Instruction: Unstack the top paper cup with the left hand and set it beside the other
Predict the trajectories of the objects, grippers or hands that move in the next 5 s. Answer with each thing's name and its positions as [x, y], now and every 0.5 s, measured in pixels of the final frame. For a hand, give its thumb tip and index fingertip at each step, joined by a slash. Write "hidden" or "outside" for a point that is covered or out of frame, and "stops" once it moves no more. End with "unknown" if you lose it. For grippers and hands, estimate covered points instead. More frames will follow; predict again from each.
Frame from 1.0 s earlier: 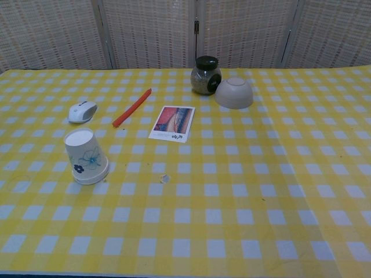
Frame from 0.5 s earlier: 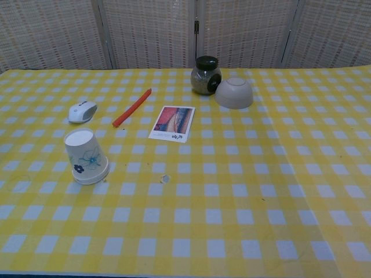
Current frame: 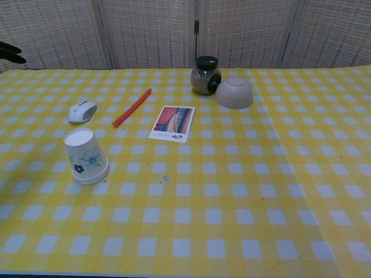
white floral paper cup: [86, 155] [86, 155] [86, 155] [86, 155] [86, 155] [86, 155] [87, 154] [81, 137] [70, 128] [56, 108] [33, 93]
white floral paper cup: [88, 159] [88, 159] [88, 159] [88, 159] [88, 159] [88, 159] [89, 158] [84, 142] [75, 138] [80, 143] [80, 143]
left robot hand: [0, 113]/[26, 62] [46, 141]/[90, 98] [64, 152]/[102, 118] [68, 151]/[101, 125] [70, 150]/[99, 128] [70, 149]/[96, 130] [72, 146]/[96, 130] [64, 130]/[90, 113] [55, 122]/[79, 106] [39, 101]/[64, 84] [14, 85]/[38, 67]

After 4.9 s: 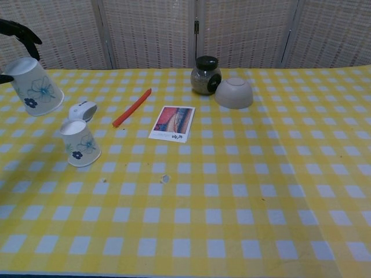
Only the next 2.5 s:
white floral paper cup: [34, 86] [29, 119] [37, 137] [44, 141] [46, 144] [46, 144]
left robot hand: [14, 78]/[39, 60] [13, 112]/[36, 95] [23, 132]/[45, 115] [31, 136]/[52, 119] [33, 138]/[55, 120] [26, 125]/[49, 93]

